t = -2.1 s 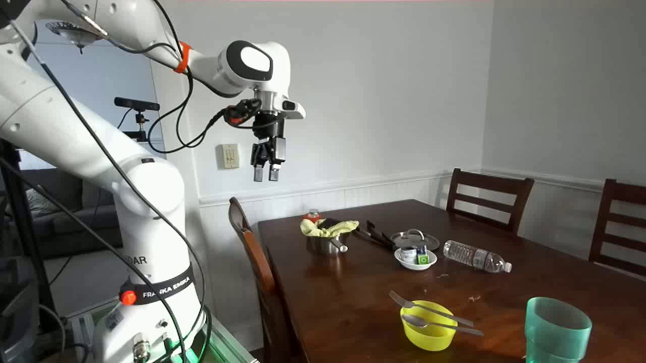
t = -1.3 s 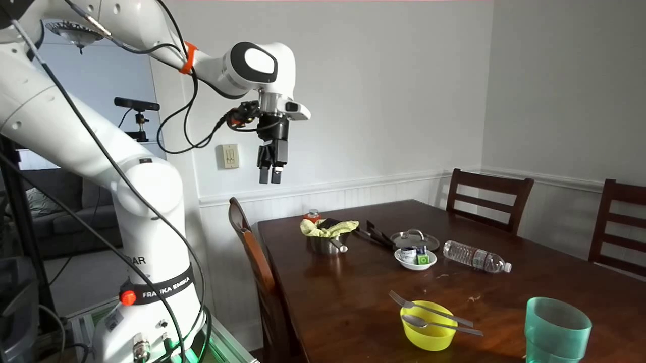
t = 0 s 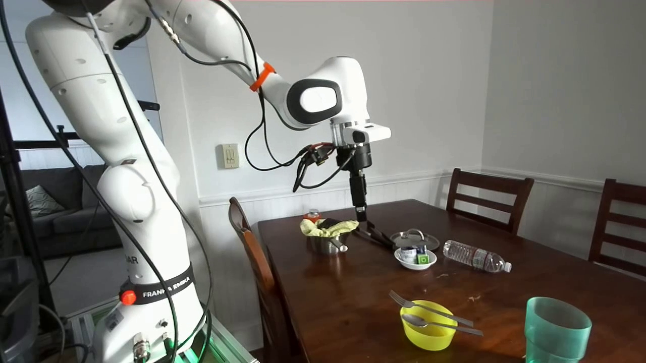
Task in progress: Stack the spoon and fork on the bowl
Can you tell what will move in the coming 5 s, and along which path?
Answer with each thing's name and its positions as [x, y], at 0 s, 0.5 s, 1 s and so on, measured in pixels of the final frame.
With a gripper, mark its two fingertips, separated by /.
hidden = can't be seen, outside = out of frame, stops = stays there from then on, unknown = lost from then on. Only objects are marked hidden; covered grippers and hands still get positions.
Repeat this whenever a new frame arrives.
gripper: [364, 221]/[364, 209] [373, 235]/[377, 221] [394, 258]/[398, 240] [408, 279]/[411, 259] [417, 295]/[417, 272] [424, 309]/[424, 284] [423, 314]/[425, 290] [426, 314]/[426, 301] stops

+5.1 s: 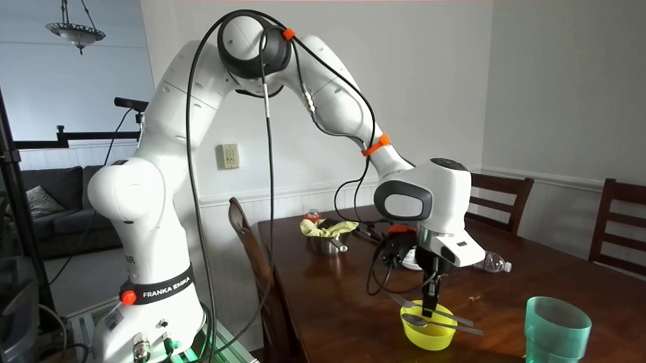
grey fork: [430, 309] [430, 308] [431, 306] [438, 298] [442, 298] [442, 306] [442, 314] stops
gripper: [427, 316]/[428, 305] [428, 315]/[428, 307] [429, 311]/[429, 308] [436, 303]/[436, 300] [452, 300]/[452, 297] [452, 310]/[452, 306] [442, 318]/[442, 315] [440, 320]/[440, 317] [438, 325]/[439, 313] stops

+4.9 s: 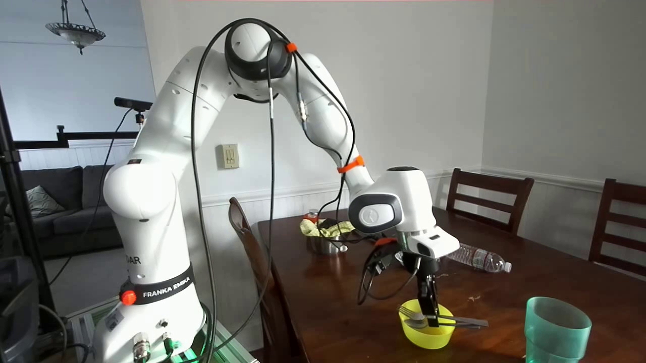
grey fork: [441, 318] [441, 318] [442, 319] [438, 311] [435, 304] [431, 299] [429, 303] [426, 306] [425, 310] [426, 314] [428, 317]
grey spoon: [441, 325] [441, 325] [441, 326] [437, 318] [432, 311] [428, 305] [426, 308] [423, 311] [422, 313] [423, 316] [425, 318]
gripper: [435, 325]/[435, 314] [433, 330]/[433, 324] [435, 330]/[435, 328] [438, 326]/[438, 324] [437, 312]/[437, 310] [421, 310]/[421, 308] [414, 314]/[415, 312] [414, 315]/[415, 312] [413, 317]/[414, 315] [414, 319]/[415, 317] [413, 325]/[417, 314]

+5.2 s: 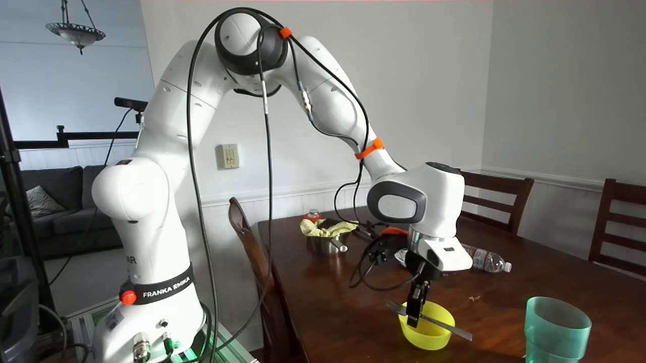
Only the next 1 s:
gripper: [412, 325]/[417, 312] [416, 320]/[424, 297] [434, 296]/[439, 275]

